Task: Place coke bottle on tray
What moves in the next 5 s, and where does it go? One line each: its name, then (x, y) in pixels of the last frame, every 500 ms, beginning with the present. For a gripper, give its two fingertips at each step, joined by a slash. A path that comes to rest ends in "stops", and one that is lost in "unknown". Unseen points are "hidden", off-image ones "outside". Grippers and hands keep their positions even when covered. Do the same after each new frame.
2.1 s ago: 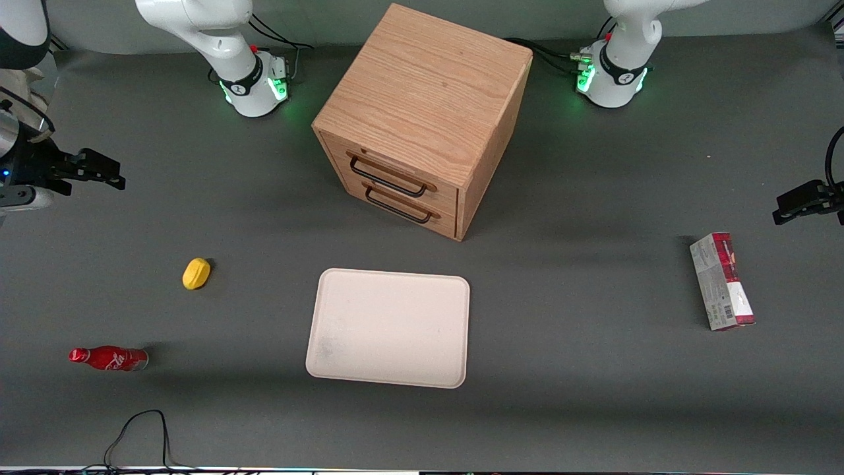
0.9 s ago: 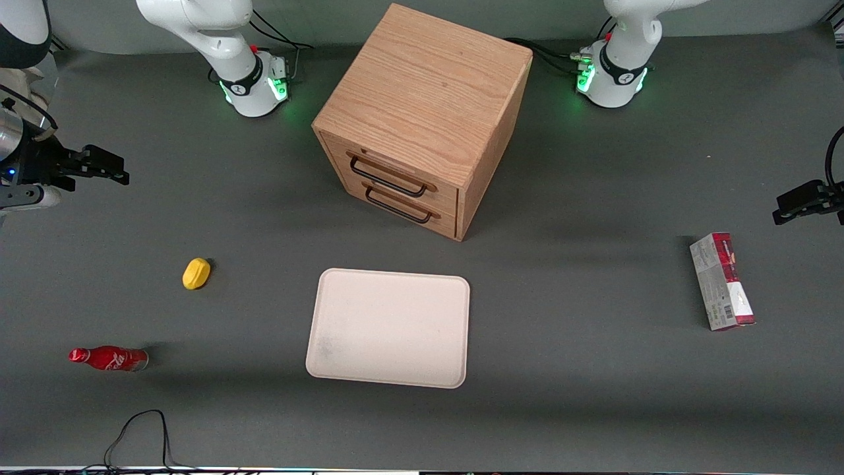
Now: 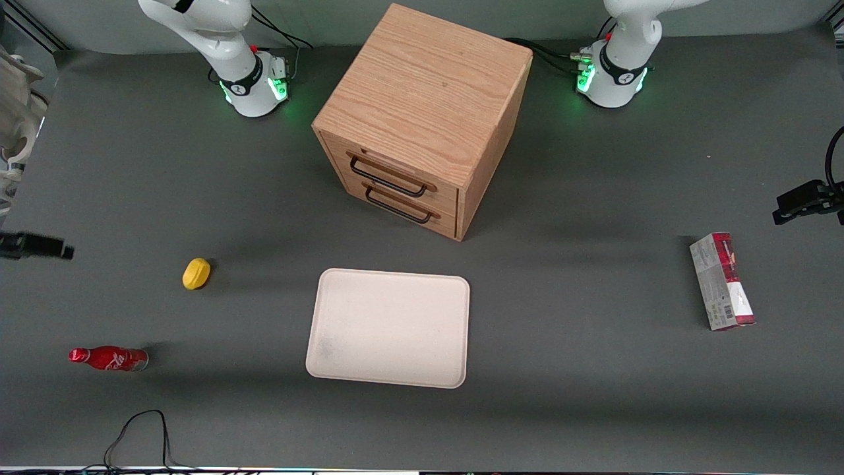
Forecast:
red coke bottle: (113, 358) (113, 358) (113, 358) (113, 358) (113, 358) (113, 358) (114, 357) (116, 345) (98, 303) (104, 249) (121, 238)
gripper: (24, 254)/(72, 254) (14, 319)/(61, 318) (40, 344)/(85, 341) (62, 352)/(105, 346) (60, 357)/(103, 350) (71, 358)/(100, 353) (80, 357)/(94, 354) (83, 349)/(97, 347) (55, 298)/(72, 297) (60, 231)/(77, 230) (76, 228)/(92, 227)

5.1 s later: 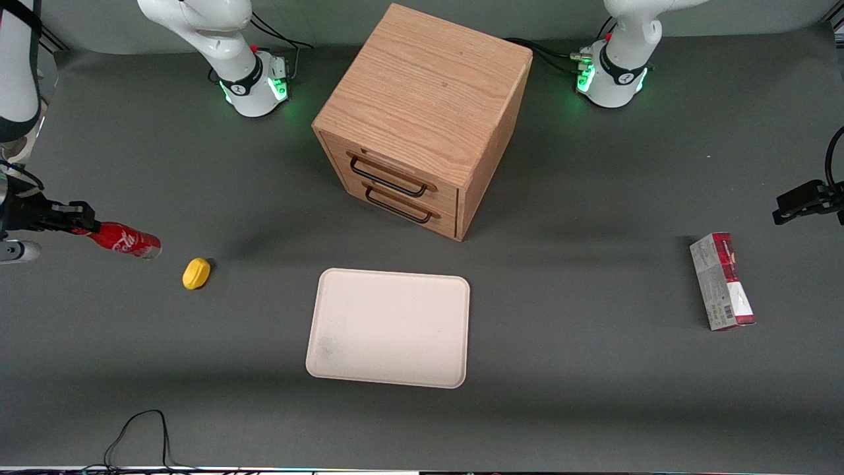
red coke bottle: (124, 239) (196, 264) (251, 288) (272, 291) (303, 305) (321, 324) (326, 337) (328, 341) (331, 344) stops
gripper: (80, 229)/(97, 228) (164, 256)/(179, 257) (221, 281)/(236, 283) (242, 283)/(257, 286) (283, 294)/(298, 297) (292, 318)/(305, 321) (299, 329)/(312, 332) (299, 331)/(312, 335) (284, 328)/(322, 338) (284, 328)/(322, 339) (287, 328)/(322, 347)

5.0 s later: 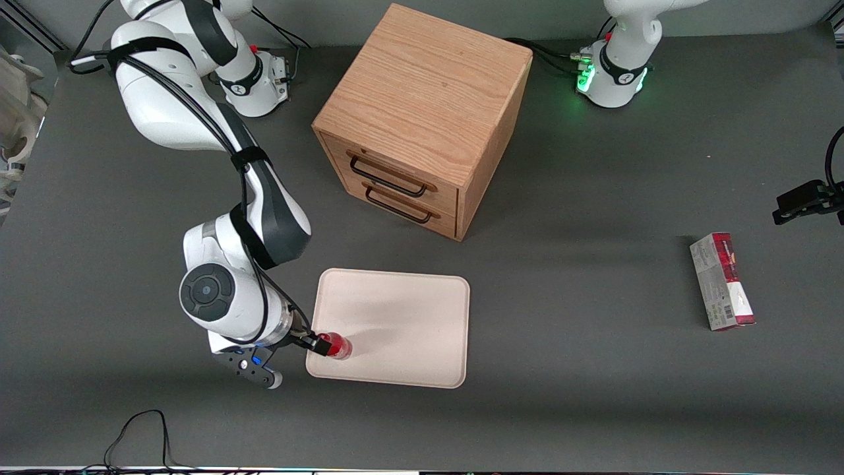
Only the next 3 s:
gripper: (287, 327)/(322, 346) (277, 321)/(312, 342) (227, 303)/(270, 314) (169, 272)/(215, 274) (128, 225)/(175, 219) (103, 202)/(151, 195) unknown

